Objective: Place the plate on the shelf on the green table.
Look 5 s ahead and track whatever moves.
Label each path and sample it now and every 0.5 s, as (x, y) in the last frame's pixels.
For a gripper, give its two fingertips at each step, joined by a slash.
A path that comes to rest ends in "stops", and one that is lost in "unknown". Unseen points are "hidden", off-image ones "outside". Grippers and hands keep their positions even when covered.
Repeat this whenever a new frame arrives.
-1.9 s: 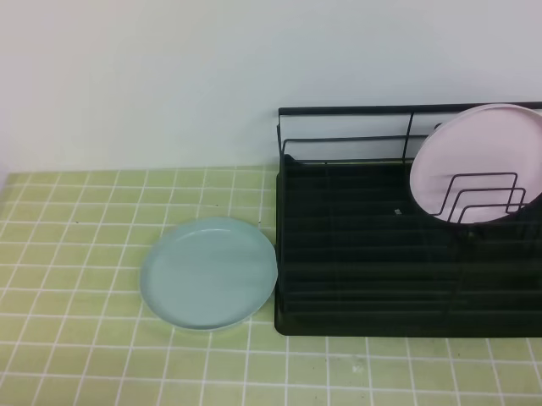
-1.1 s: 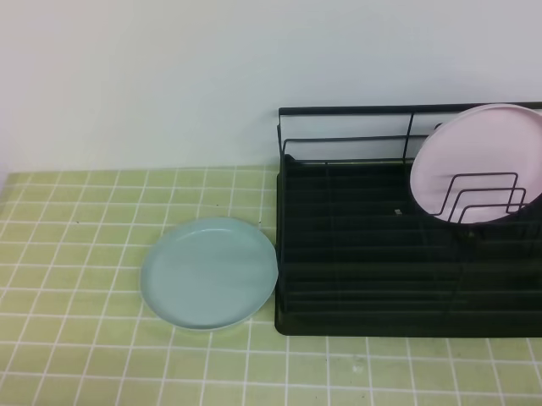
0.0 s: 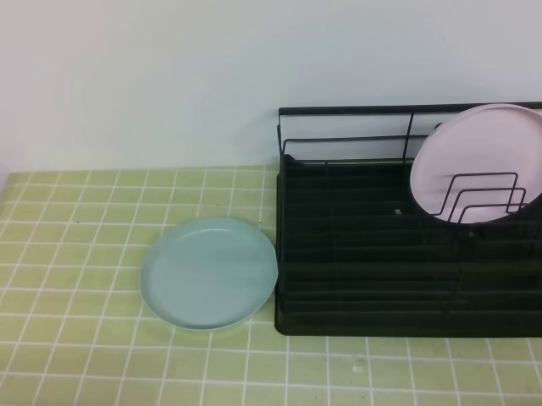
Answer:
left gripper: outside outside outside outside outside outside outside (122, 225)/(69, 226) (148, 236)/(105, 232) (165, 266)/(133, 262) (155, 281)/(132, 279)

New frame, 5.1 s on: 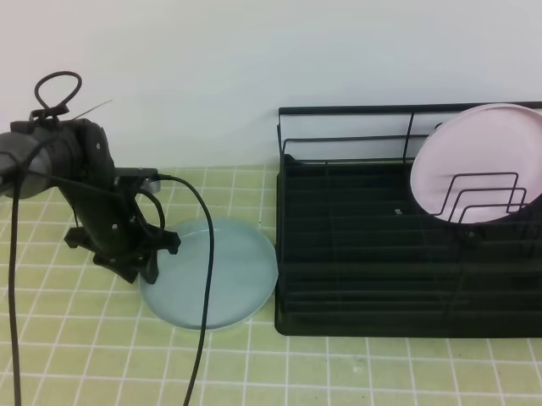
light blue-green plate: (208, 273) (193, 266) (334, 202) (475, 138) (540, 127) (540, 122) (540, 124) (540, 103) (538, 45) (516, 79) (498, 109)
left gripper: (152, 282)/(132, 282) (135, 250)/(125, 245) (271, 176)/(257, 153) (407, 102)/(388, 60) (514, 87)/(493, 27) (540, 78)/(526, 12) (540, 92)/(515, 9) (526, 106)/(499, 14) (402, 96)/(407, 7) (117, 218)/(130, 62) (10, 314)/(14, 128)
right gripper: outside outside outside outside outside outside (493, 24)/(521, 42) (508, 47)/(522, 49) outside outside (518, 70)/(520, 51)

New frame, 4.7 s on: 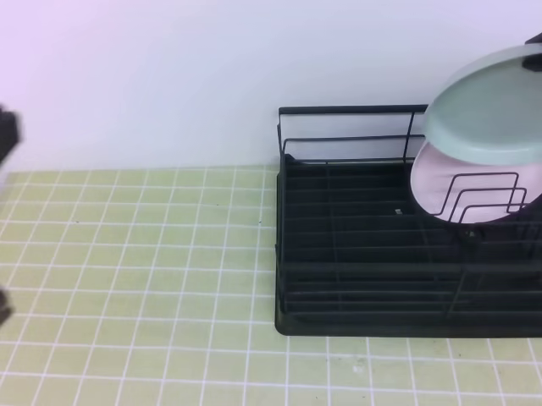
light blue-green plate: (500, 104) (497, 113) (494, 122) (485, 156) (482, 179) stops
left gripper: (11, 311)/(19, 125) (9, 317)/(9, 130) (8, 323)/(0, 135) (6, 323)/(0, 135) (4, 322)/(0, 135) outside outside outside outside outside outside
right gripper: (523, 63)/(525, 45) (514, 75)/(516, 57) (506, 86)/(507, 69) (493, 116)/(494, 93) (485, 132)/(489, 100) outside outside outside outside outside outside

